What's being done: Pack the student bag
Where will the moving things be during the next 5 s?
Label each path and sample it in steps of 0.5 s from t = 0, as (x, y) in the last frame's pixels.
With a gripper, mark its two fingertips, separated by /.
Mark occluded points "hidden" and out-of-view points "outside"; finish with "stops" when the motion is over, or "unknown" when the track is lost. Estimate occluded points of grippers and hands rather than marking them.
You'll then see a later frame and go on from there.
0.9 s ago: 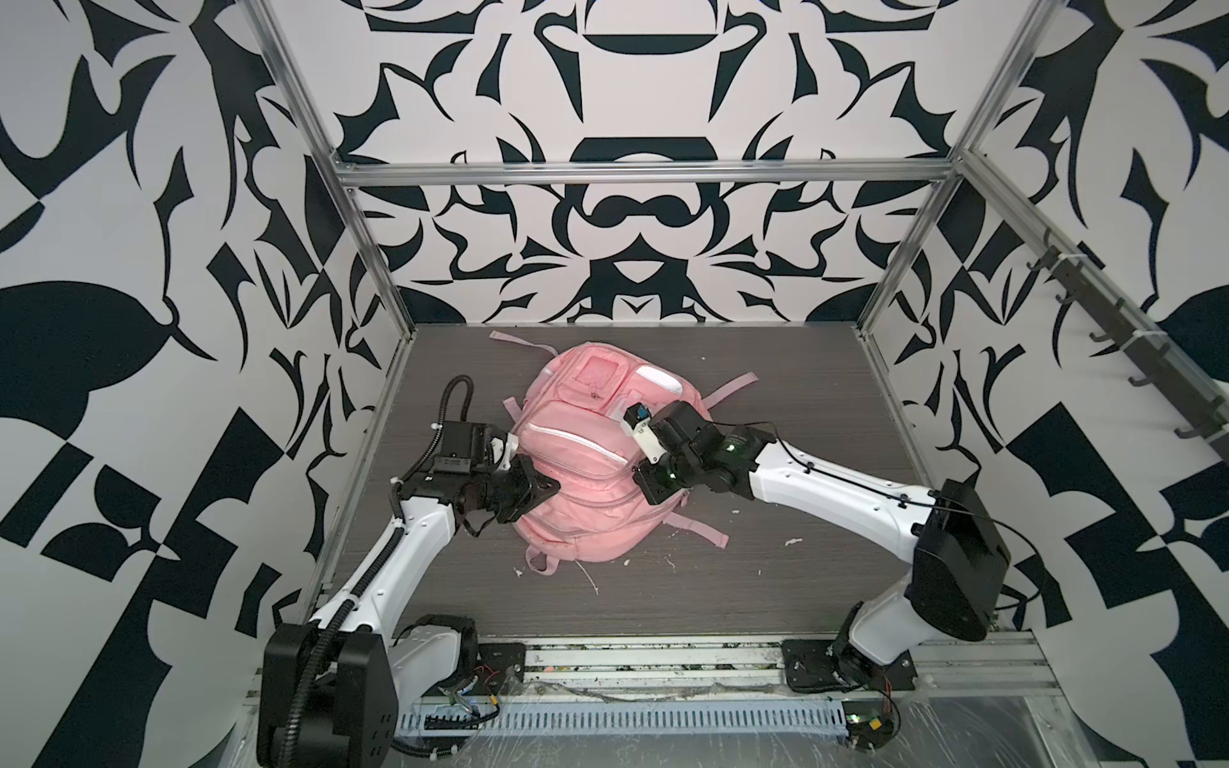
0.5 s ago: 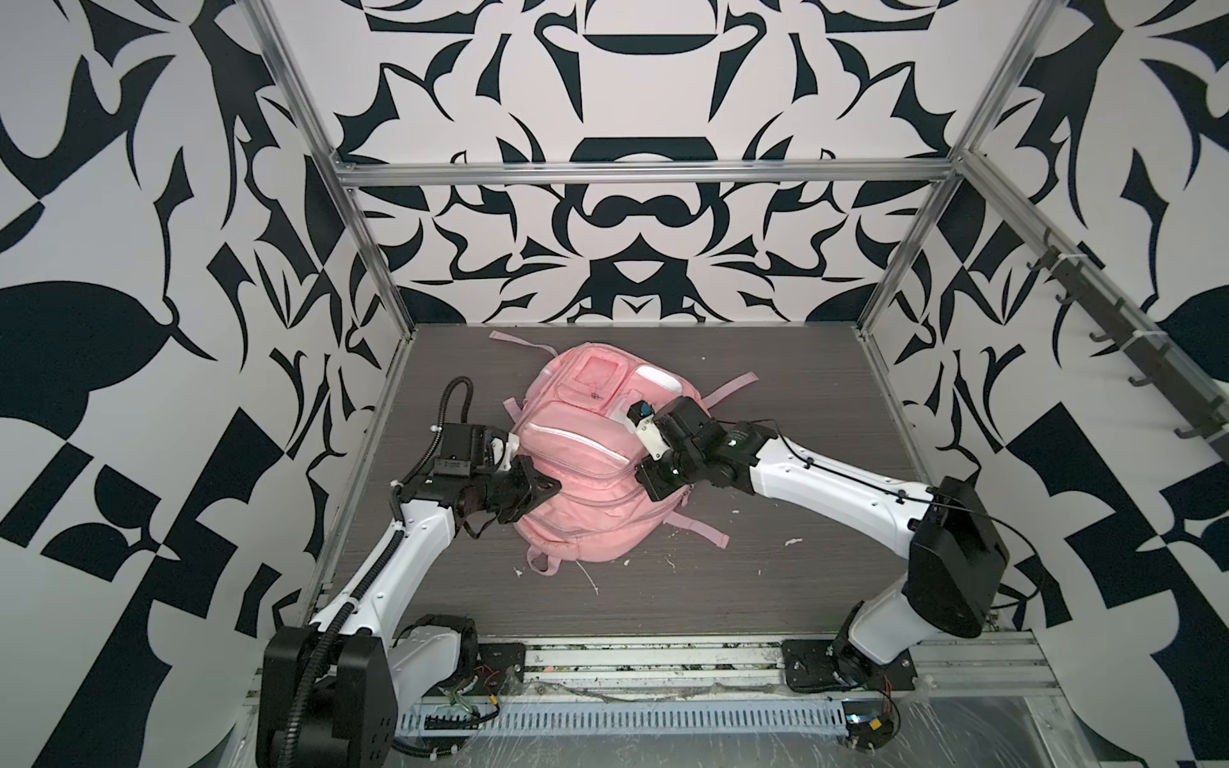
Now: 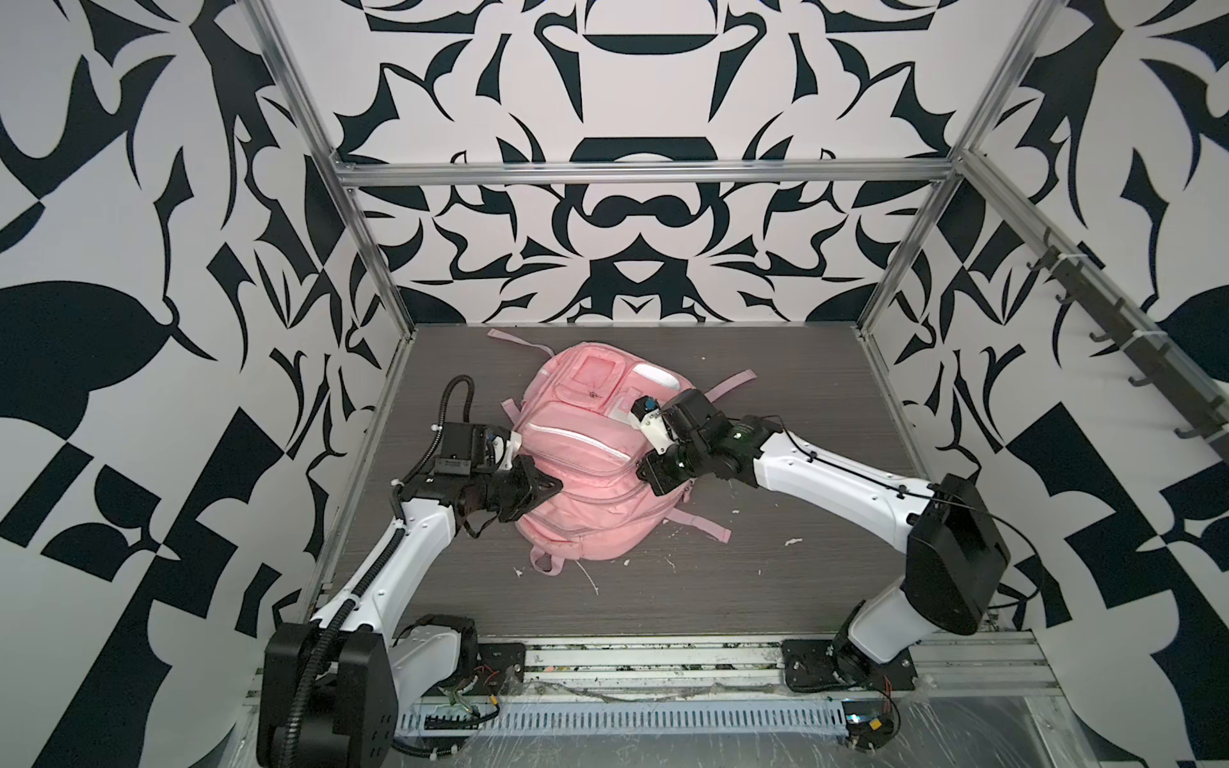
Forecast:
pink backpack: (603, 451) (606, 451) (607, 451) (628, 456) (653, 461) stops
robot's left gripper: (557, 488)/(559, 486) (521, 482)/(557, 458) (502, 458)/(533, 428) (541, 473)/(564, 453) (583, 486)/(609, 469) (562, 480)/(603, 465) (454, 484)/(509, 472) (439, 476)/(495, 471) (444, 465)/(494, 458) (458, 436)/(506, 432) (471, 435)/(516, 434)
robot's right gripper: (642, 471)/(644, 470) (676, 447)/(706, 434) (706, 445)/(741, 454) (707, 449)/(731, 464) (730, 448)/(745, 458) (738, 443)/(765, 456) (820, 444)/(878, 458) (833, 481)/(890, 497) (811, 471)/(865, 480) (798, 443)/(848, 452) (789, 440)/(839, 448)

